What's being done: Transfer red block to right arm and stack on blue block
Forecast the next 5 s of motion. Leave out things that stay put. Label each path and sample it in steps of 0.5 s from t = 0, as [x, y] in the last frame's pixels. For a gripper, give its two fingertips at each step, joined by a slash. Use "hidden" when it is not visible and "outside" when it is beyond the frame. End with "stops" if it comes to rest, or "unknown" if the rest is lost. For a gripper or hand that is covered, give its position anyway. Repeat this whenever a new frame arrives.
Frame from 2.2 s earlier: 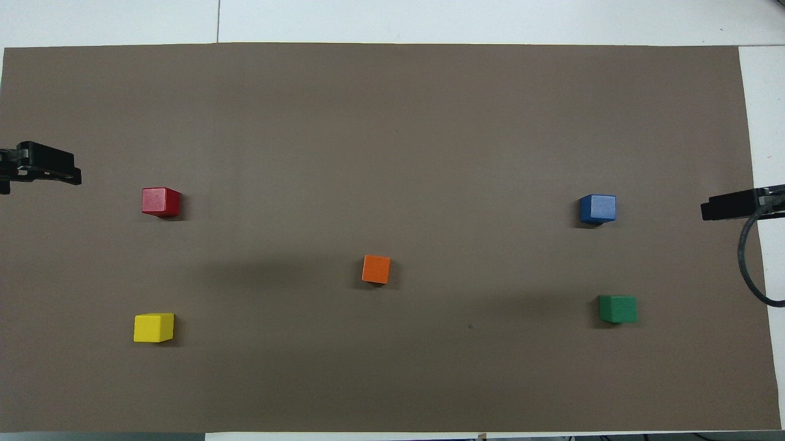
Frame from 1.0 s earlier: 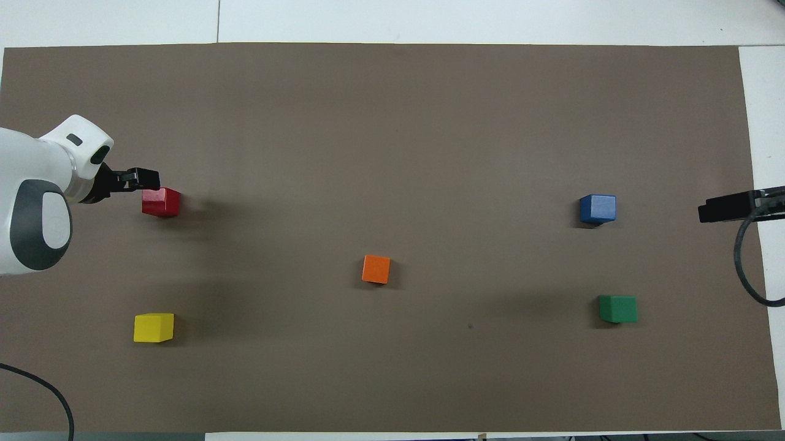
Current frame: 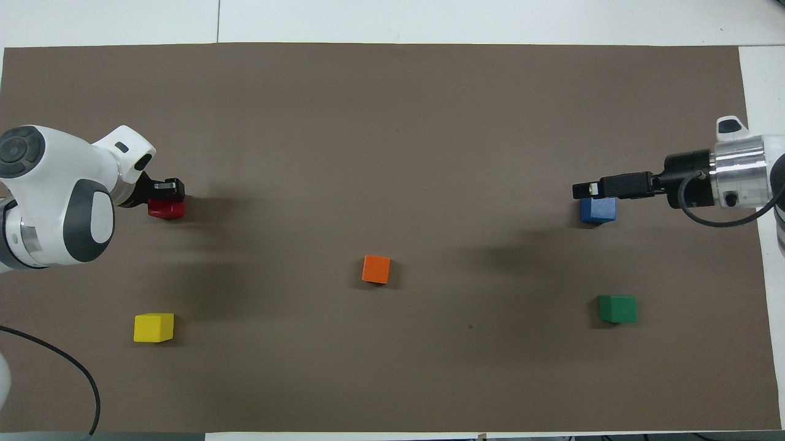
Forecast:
red block: [167, 205] [178, 204] [250, 198] [363, 185] [409, 217] [413, 244] [418, 262] [417, 263] [412, 260] stops
robot's left gripper: [178, 194]/[153, 197] [185, 184]/[160, 198] [257, 177]/[238, 209] [362, 164]/[359, 204] [404, 197]/[403, 235] [409, 232]/[408, 269] [415, 245]/[413, 282] [415, 244]/[413, 282] [409, 241]/[407, 278] [407, 240]/[405, 277] [366, 213]/[362, 277]
robot's right gripper: [594, 192]/[575, 192] [534, 216]/[539, 216] [481, 235]/[510, 236] [434, 247]/[480, 251] [408, 272]/[461, 276] [404, 259]/[460, 263] [401, 250]/[457, 254] [394, 250]/[446, 253] [383, 260]/[423, 263] [388, 260]/[420, 262] [384, 258]/[416, 260]

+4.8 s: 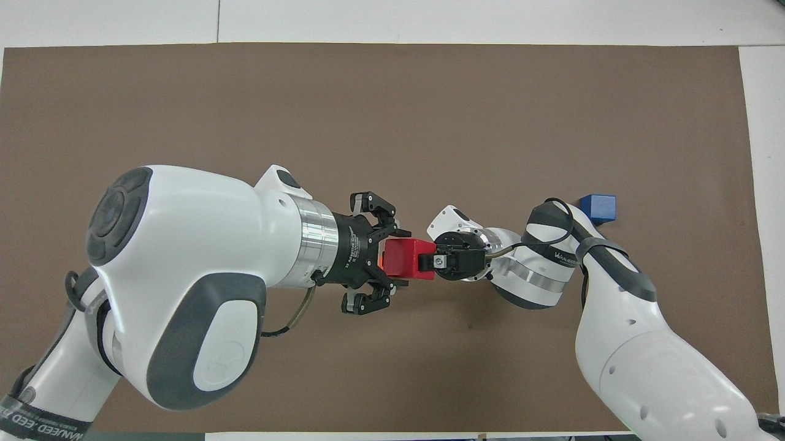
red block: [408, 258] [407, 257] [384, 226] [384, 195] [406, 193] [470, 192] [543, 193] [605, 206] [616, 206] [608, 205] [605, 205]
robot's left gripper: [405, 235]/[403, 278] [285, 188]/[277, 253] [124, 186]/[93, 237] [67, 199]/[5, 224] [73, 190]/[7, 204] [68, 191]/outside [75, 193]/[6, 200] [89, 189]/[21, 194] [102, 190]/[34, 192] [97, 191]/[29, 193] [96, 191]/[28, 194]
robot's right gripper: [386, 259]/[418, 261] [384, 257]/[416, 260] [361, 223]/[384, 226] [362, 186]/[366, 191] [396, 188]/[386, 194] [468, 187]/[452, 194] [555, 192]/[528, 198] [630, 209]/[597, 210] [635, 211]/[605, 208] [621, 202]/[593, 200] [623, 205]/[596, 204]

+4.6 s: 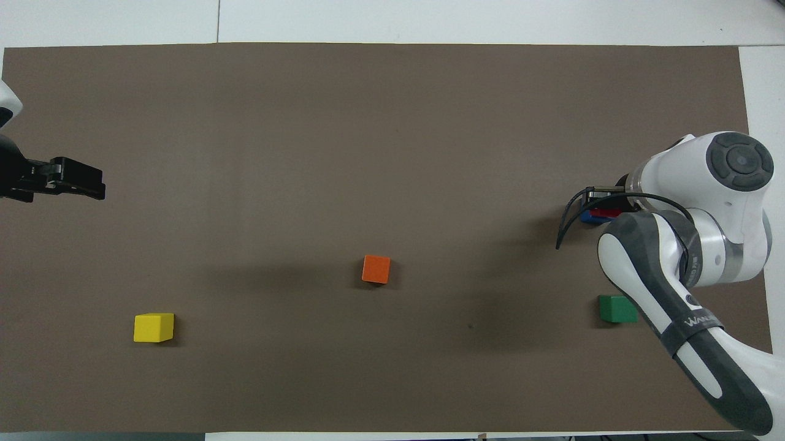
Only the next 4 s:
robot's right gripper: [619, 204]/[591, 202] [620, 206]/[594, 204] [612, 207]/[587, 206] [613, 206]/[587, 204] [619, 207]/[579, 204] [634, 192]/[589, 190] [683, 163]/[630, 174] [739, 203]/[680, 215] [770, 210]/[704, 219]

